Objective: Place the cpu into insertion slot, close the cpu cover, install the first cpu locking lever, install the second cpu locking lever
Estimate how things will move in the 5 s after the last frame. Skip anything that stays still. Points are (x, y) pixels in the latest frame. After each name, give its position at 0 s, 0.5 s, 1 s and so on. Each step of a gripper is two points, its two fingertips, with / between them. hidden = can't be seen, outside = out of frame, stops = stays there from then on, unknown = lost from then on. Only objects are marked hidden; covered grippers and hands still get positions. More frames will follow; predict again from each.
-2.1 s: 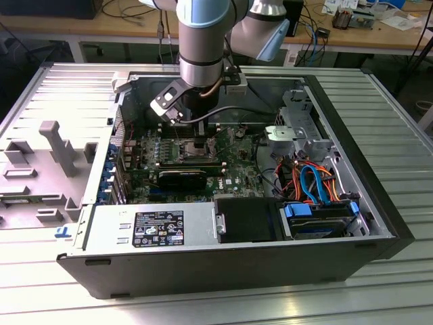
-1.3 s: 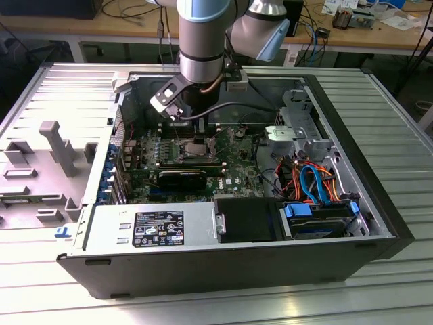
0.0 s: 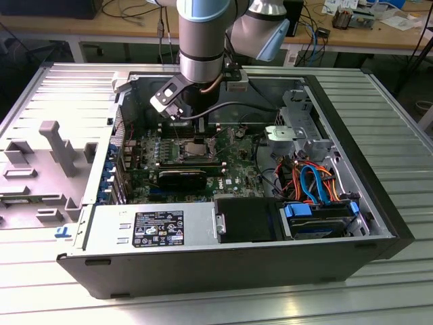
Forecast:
gripper: (199, 142)/(199, 142) (199, 143)/(199, 143) (201, 142)/(201, 142) (203, 139)/(203, 139) (209, 136)/(209, 136) (214, 135)/(214, 134) (218, 132)/(218, 132) (222, 131)/(222, 131) (228, 130)/(228, 130) (233, 129)/(233, 129) (237, 129)/(237, 129)

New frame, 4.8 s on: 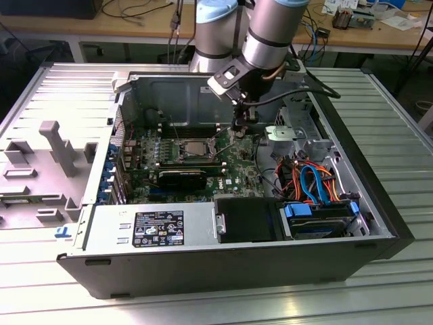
metal CPU socket cover: (223, 141) (223, 141) (223, 141) (222, 141) (221, 140) (219, 140) (216, 139) (212, 139) (209, 138) stops
gripper: (235, 129)/(235, 129) (239, 130)/(239, 130) (240, 132)/(240, 132) (239, 135)/(239, 134) (236, 135)/(236, 135) (230, 135)/(230, 135) (225, 135)/(225, 134) (221, 135)/(221, 135) (217, 135)/(217, 135) (215, 135)/(215, 135) (214, 136)/(213, 135)

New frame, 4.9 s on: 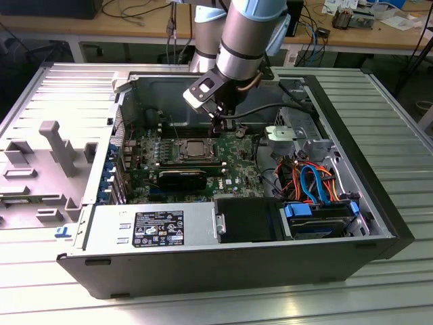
metal CPU socket cover: (206, 138) (205, 139) (203, 140) (201, 142) (198, 144) (197, 145) stops
gripper: (214, 136)/(214, 135) (211, 136)/(211, 136) (208, 138)/(208, 138) (204, 140)/(204, 140) (199, 142)/(199, 142) (194, 144)/(194, 144) (191, 145)/(191, 145) stops

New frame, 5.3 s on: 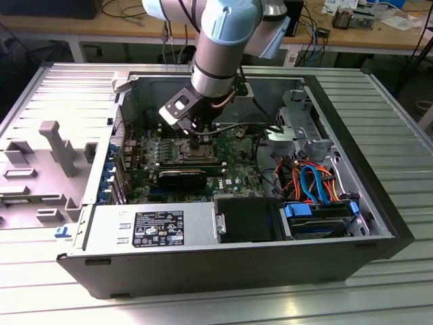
gripper: (194, 146)/(194, 146) (199, 145)/(199, 145) (202, 144)/(202, 143) (202, 140)/(202, 140) (203, 138)/(203, 138) (203, 142)/(203, 142) (206, 143)/(206, 143) (210, 143)/(210, 143) stops

